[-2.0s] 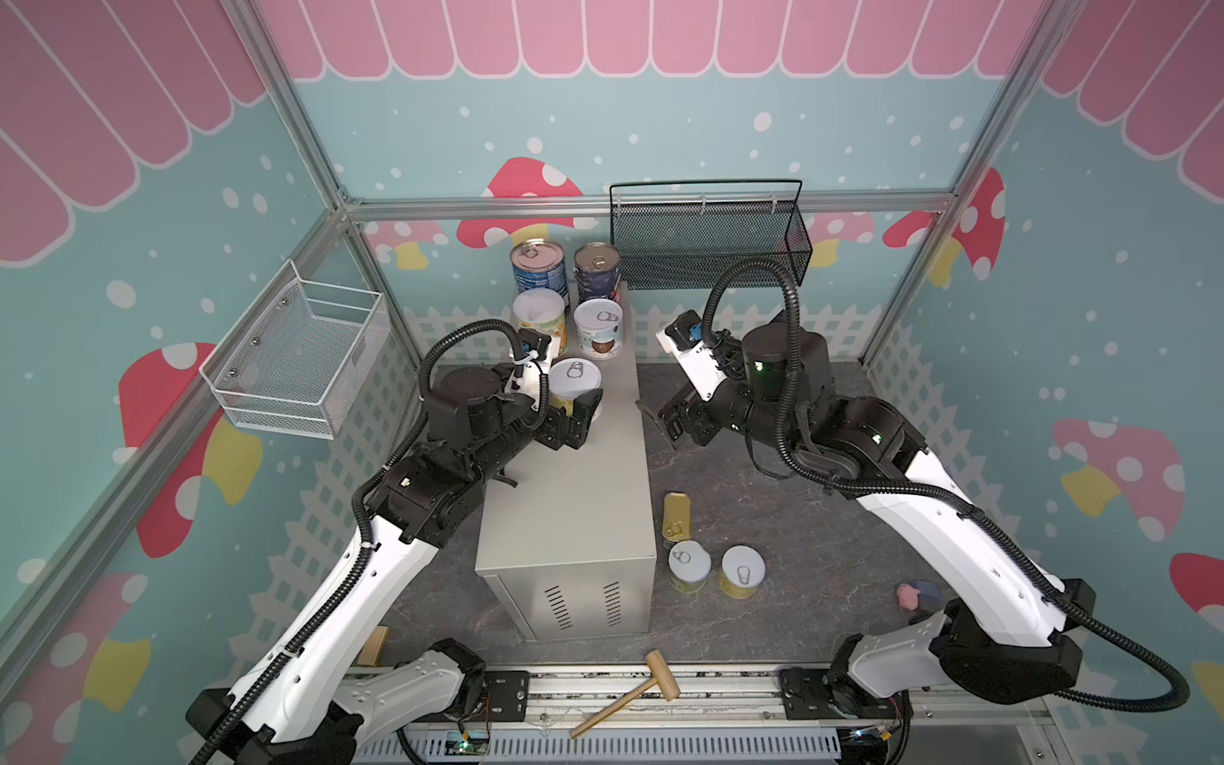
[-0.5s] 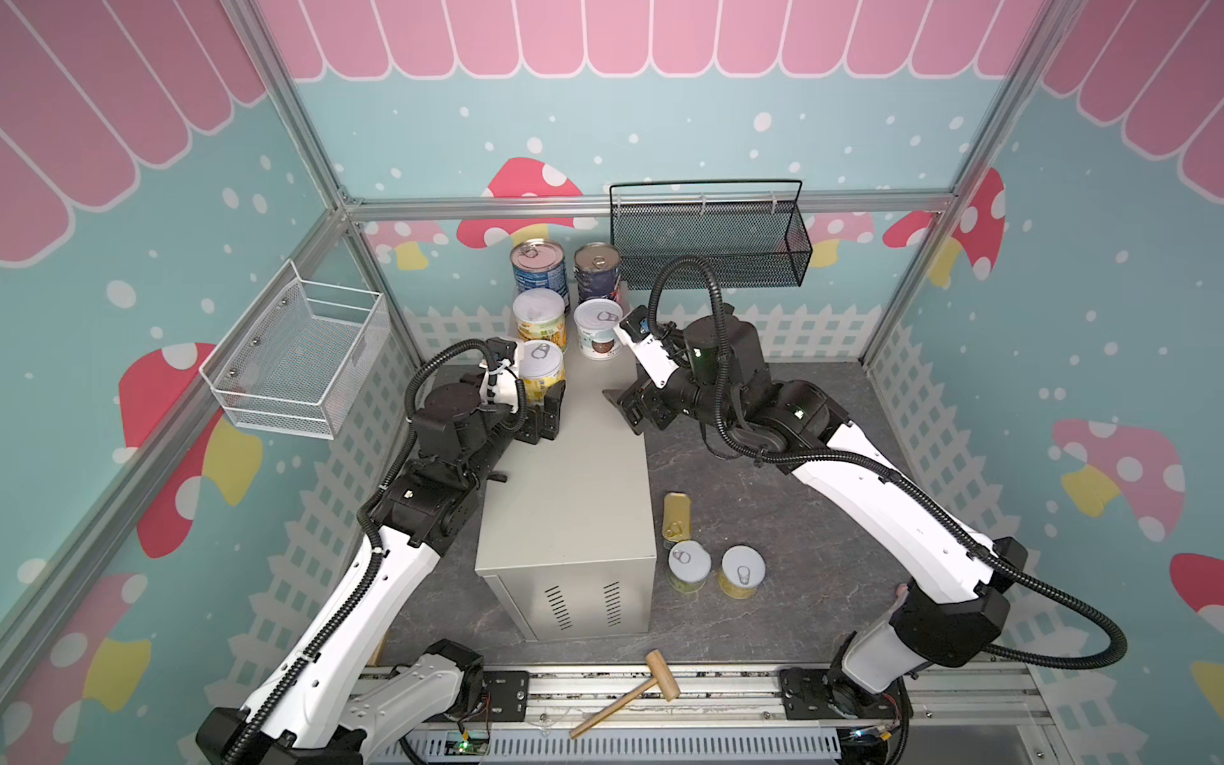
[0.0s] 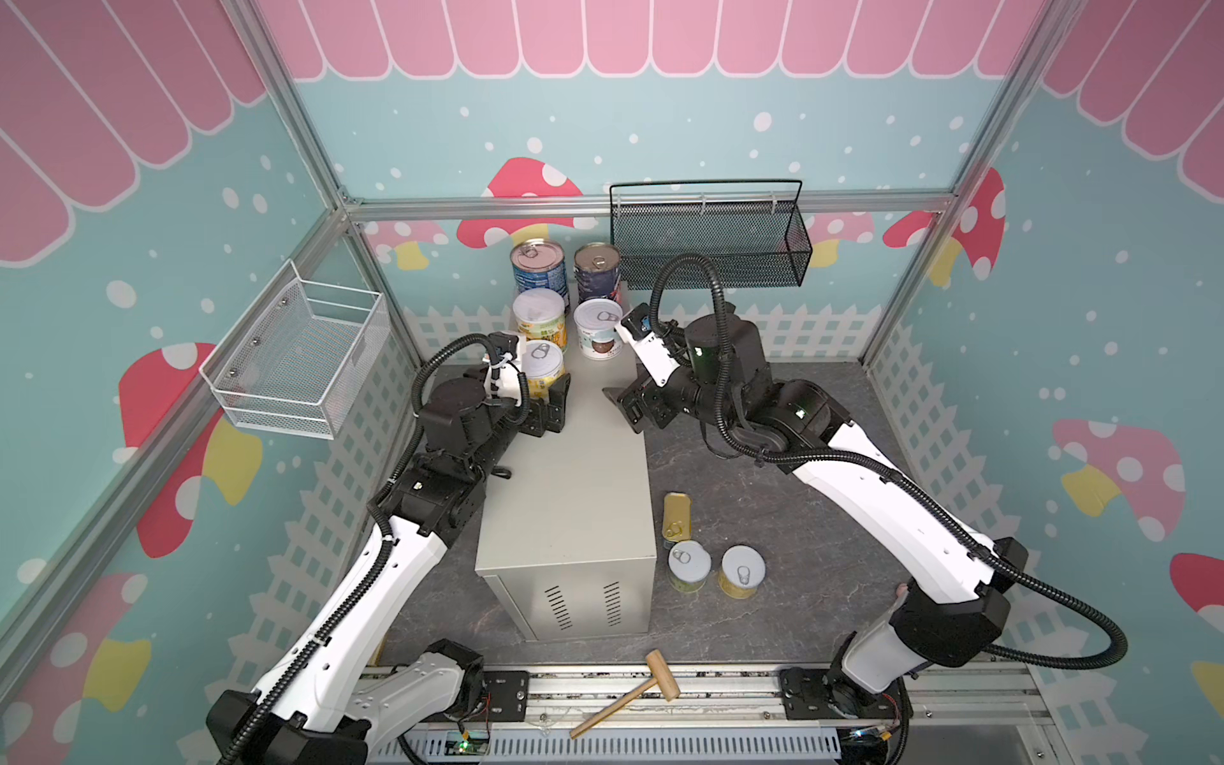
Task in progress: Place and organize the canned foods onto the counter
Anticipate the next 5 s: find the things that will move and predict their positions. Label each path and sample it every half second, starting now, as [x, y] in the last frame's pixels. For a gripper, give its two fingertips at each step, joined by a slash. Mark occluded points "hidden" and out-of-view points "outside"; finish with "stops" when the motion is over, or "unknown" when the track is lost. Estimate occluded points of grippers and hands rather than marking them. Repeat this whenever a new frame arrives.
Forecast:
robot's left gripper: [509, 361]/[568, 376] [509, 360]/[563, 372] [495, 365]/[555, 376] [418, 383]/[486, 379] [435, 376]/[494, 372] [448, 370]/[504, 368] stops

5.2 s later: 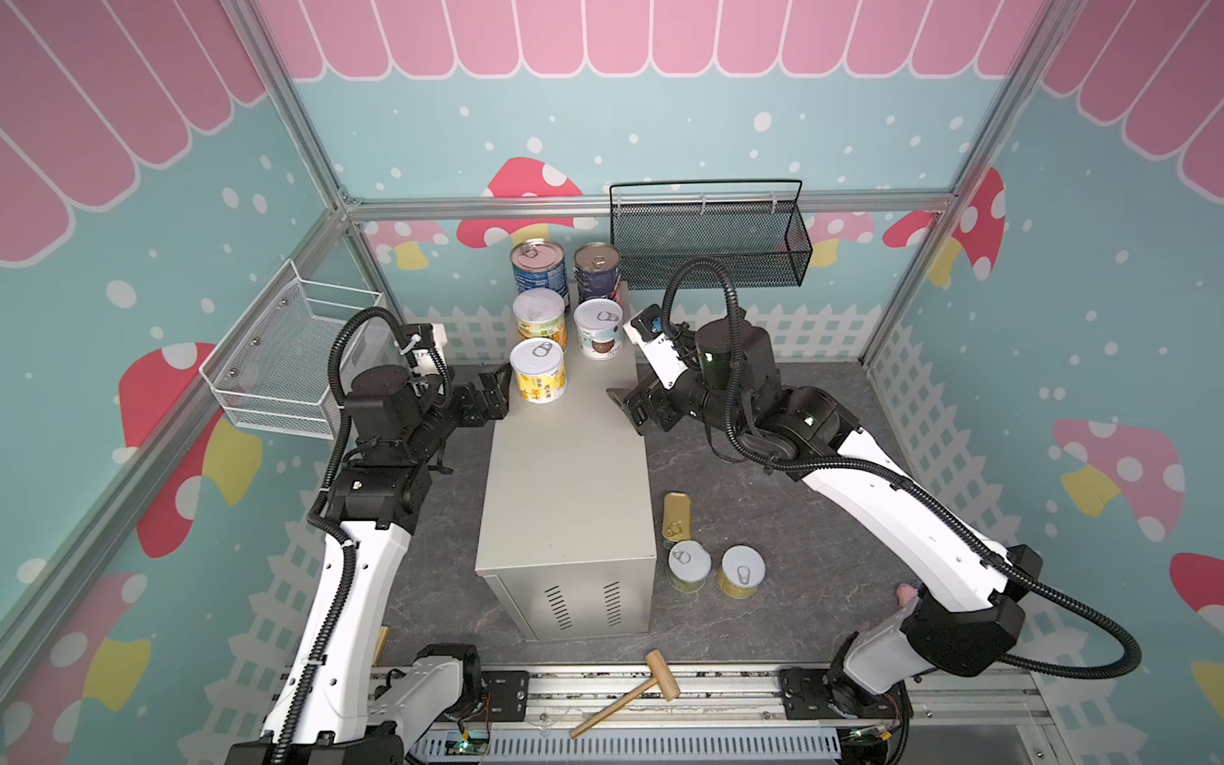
yellow can with pull-tab lid: [740, 572] [740, 572] [740, 572] [740, 572] [740, 572] [740, 570] [742, 559] [732, 507] [702, 405] [661, 392] [629, 402]
robot's left gripper: [453, 369]/[507, 367] [414, 384]/[476, 373] [446, 393]/[508, 399] stops
robot's right gripper: [607, 388]/[655, 354] [683, 371]/[738, 360] [724, 463]/[777, 466] [728, 577]/[774, 589] [716, 584]/[761, 594] [715, 565]/[753, 570] [718, 563]/[755, 566] [708, 504]/[746, 501] [681, 407]/[718, 391] [647, 389]/[677, 368] [608, 402]/[636, 379]

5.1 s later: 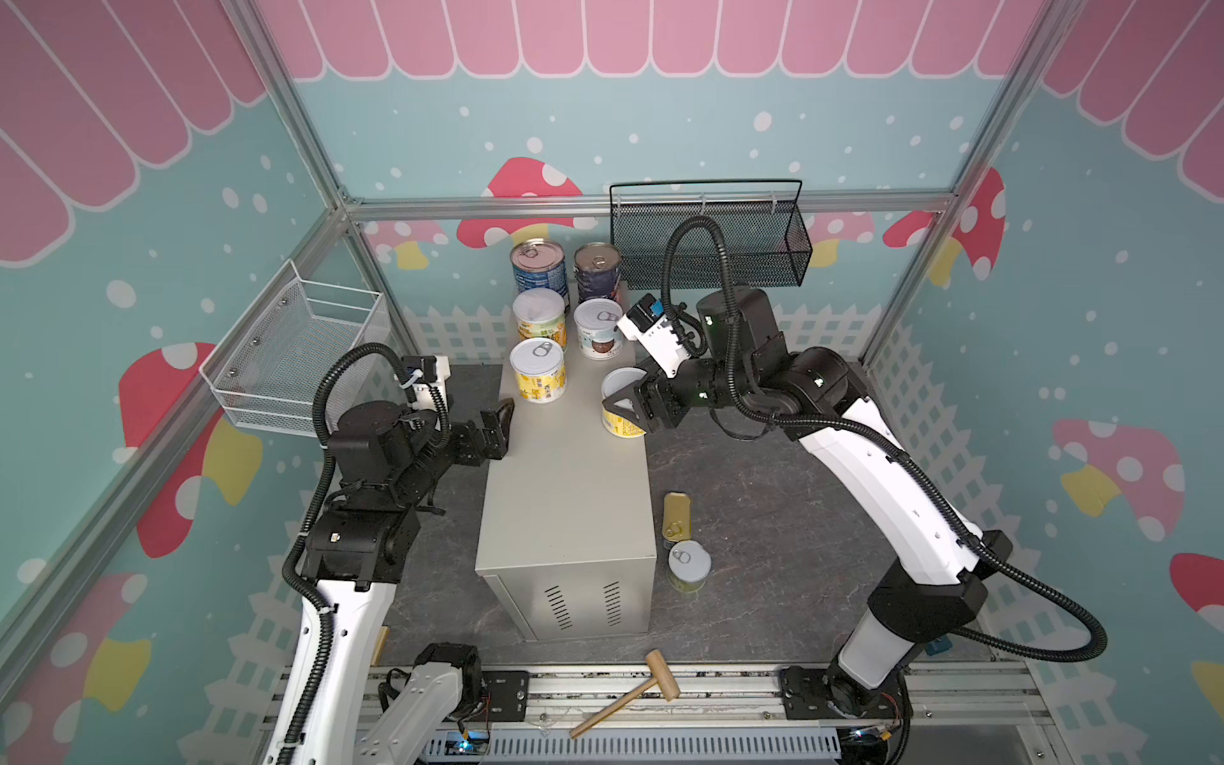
yellow can with pull-tab lid: [625, 404] [599, 388] [602, 385] [602, 384] [602, 384] [602, 377] stops
robot's left gripper: [453, 397]/[511, 402] [454, 398]/[511, 403] [458, 396]/[515, 401] [469, 398]/[523, 405] [510, 409]/[553, 437] [525, 416]/[562, 450] stops
robot's right gripper: [604, 400]/[632, 377] [576, 383]/[608, 360] [592, 417]/[631, 388] [592, 410]/[631, 382] [592, 402]/[627, 378] [593, 397]/[625, 376] [592, 395]/[623, 376] stops

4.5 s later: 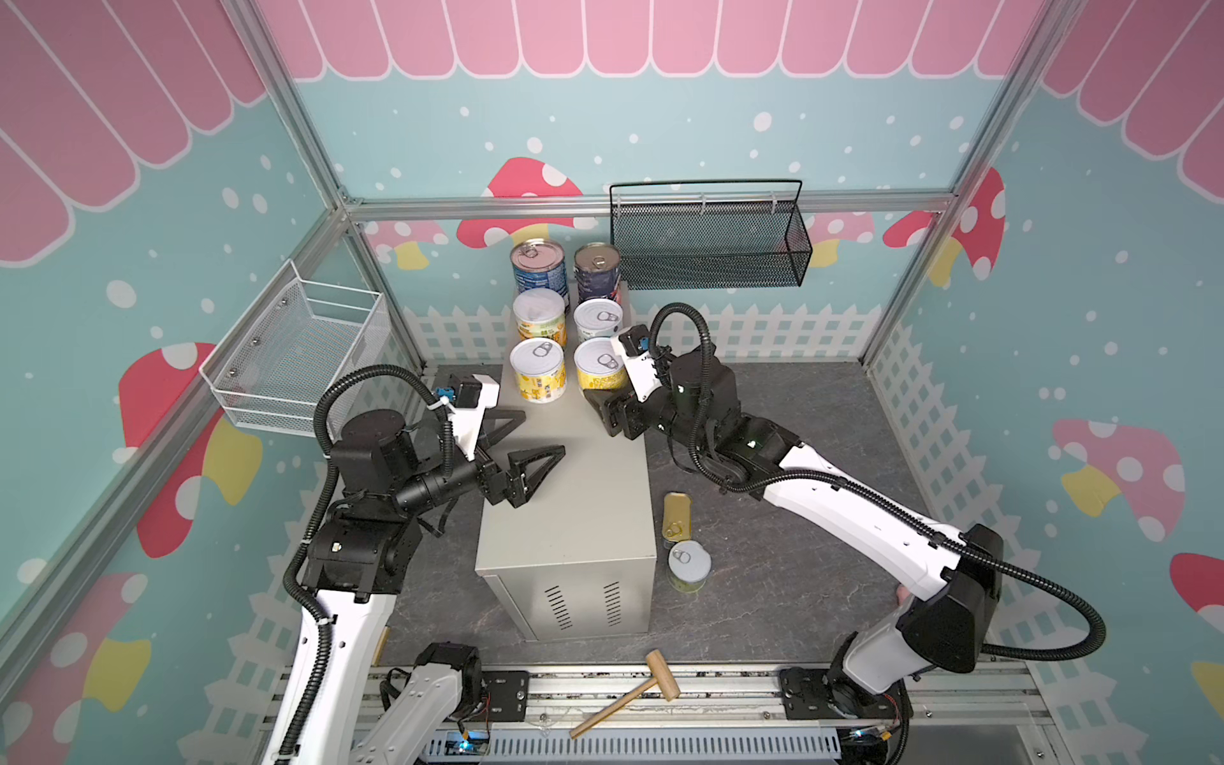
robot's right gripper: [587, 389]/[623, 369] [586, 387]/[622, 367] [586, 386]/[621, 366] [588, 384]/[623, 365] [590, 382]/[625, 363] [588, 384]/[624, 364] [588, 384]/[623, 364] [587, 386]/[627, 363] [631, 372]/[679, 350] [644, 357]/[690, 338] [632, 357]/[677, 338]

